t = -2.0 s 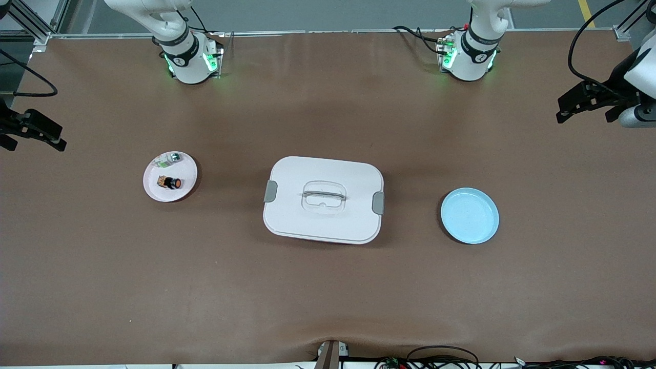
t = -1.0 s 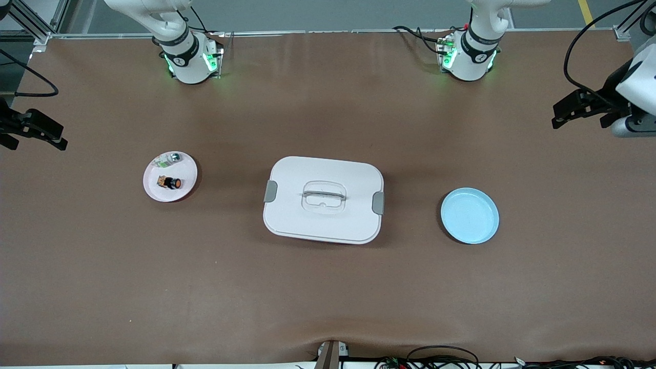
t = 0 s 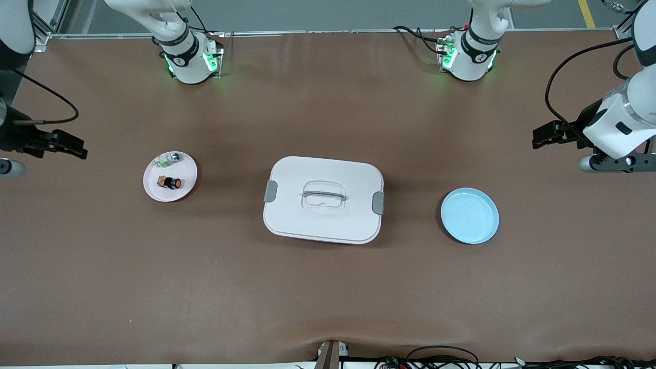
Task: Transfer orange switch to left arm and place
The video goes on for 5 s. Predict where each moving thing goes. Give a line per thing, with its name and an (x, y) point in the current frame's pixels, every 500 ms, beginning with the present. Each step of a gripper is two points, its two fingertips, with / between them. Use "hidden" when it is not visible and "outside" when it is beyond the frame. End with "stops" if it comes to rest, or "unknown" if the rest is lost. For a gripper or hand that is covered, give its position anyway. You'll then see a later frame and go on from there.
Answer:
robot's right gripper: (44, 154)/(84, 155) (87, 170)/(120, 171) (114, 169)/(142, 172) (129, 167)/(155, 172) (147, 173)/(173, 177) (150, 179)/(175, 181) (153, 178)/(178, 180) (154, 180)/(179, 182) (155, 180)/(180, 182) stops

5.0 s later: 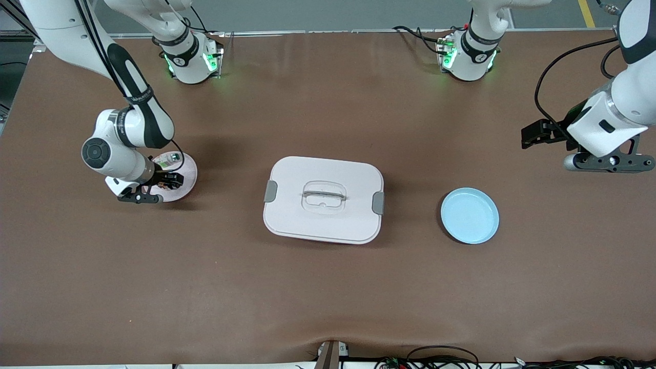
orange and black switch: (169, 182) (171, 174) (174, 163) (205, 152) (266, 133) (308, 134) (337, 135) (350, 135) (360, 134) stops
robot's left gripper: (525, 145)/(566, 147) (530, 148)/(571, 150) (528, 147)/(568, 151) (528, 148)/(568, 154) (528, 142)/(569, 149) (503, 132)/(540, 140) (477, 114)/(511, 122) (454, 100)/(484, 118) (399, 113)/(427, 132) (382, 122)/(406, 139) (364, 131)/(385, 146)
robot's right gripper: (160, 182)/(179, 182) (160, 173)/(180, 174) (161, 157)/(182, 160) (191, 145)/(212, 153) (256, 122)/(275, 135) (303, 122)/(318, 139) (336, 126)/(348, 145) (358, 125)/(366, 146) (369, 128)/(375, 149) stops

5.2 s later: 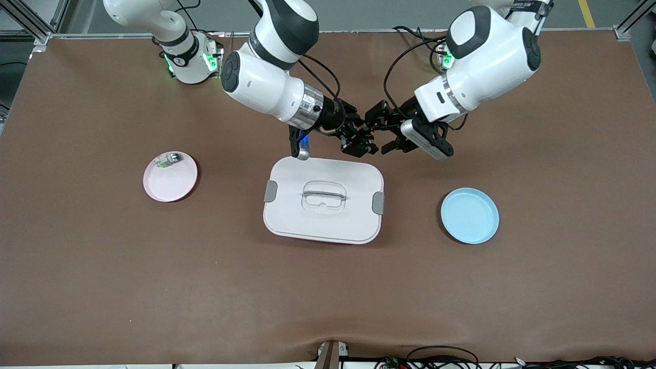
orange and black switch: (364, 133) (364, 134) (364, 136) (368, 139) (391, 151) (425, 168) (478, 192) (479, 203) (472, 211) (467, 215) (467, 216)
robot's left gripper: (360, 135)/(381, 150) (358, 141)/(370, 150) (358, 143)/(369, 151) (357, 145)/(368, 152) (363, 147)/(373, 154) (426, 171)/(438, 177) (472, 191)/(484, 199) (483, 198)/(491, 209) (470, 207)/(476, 218) (466, 208)/(470, 219) (464, 213)/(467, 224)
robot's right gripper: (370, 129)/(376, 150) (370, 129)/(376, 150) (370, 131)/(376, 152) (369, 129)/(376, 153) (366, 128)/(374, 155) (333, 131)/(344, 159) (263, 135)/(285, 155) (208, 143)/(238, 153) (159, 153)/(192, 158) (117, 160)/(152, 162) (66, 151)/(105, 152)

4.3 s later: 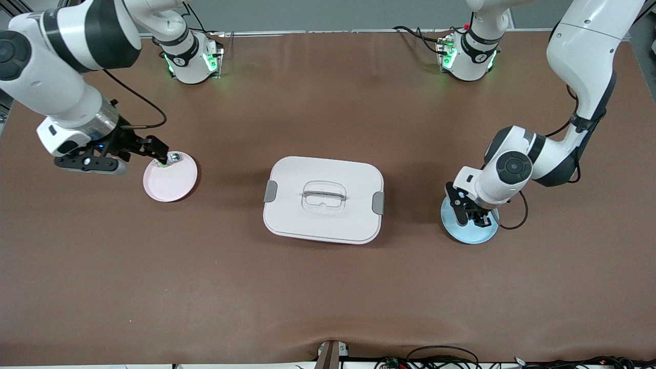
robot's left gripper: (467, 207)/(472, 218) (464, 213)/(467, 223) (464, 211)/(472, 232) (473, 206)/(490, 233) (487, 207)/(519, 228) (497, 179)/(538, 188) (515, 169)/(557, 169) (520, 168)/(561, 167) (531, 169)/(573, 167) (555, 161)/(596, 156) (551, 140)/(593, 139)
robot's right gripper: (129, 158)/(163, 161) (84, 154)/(121, 156) (19, 144)/(62, 147) (24, 147)/(67, 149) (22, 150)/(64, 153) (19, 149)/(61, 152) (24, 150)/(66, 152) stops

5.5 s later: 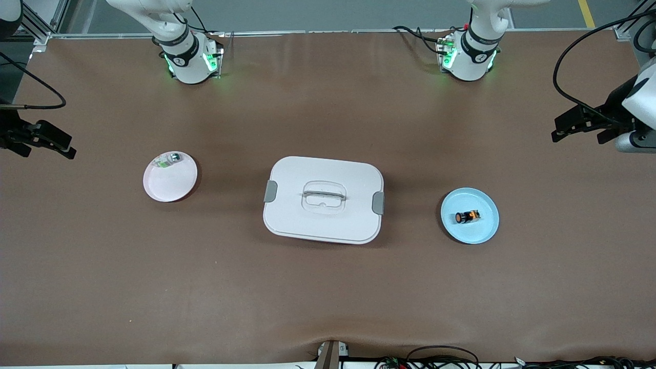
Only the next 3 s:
robot's left gripper: (555, 139)/(597, 140) (554, 139)/(596, 140) (570, 141)/(616, 141) (566, 129)/(613, 130) (563, 122)/(606, 123) (562, 124)/(605, 126) (560, 132)/(602, 133)

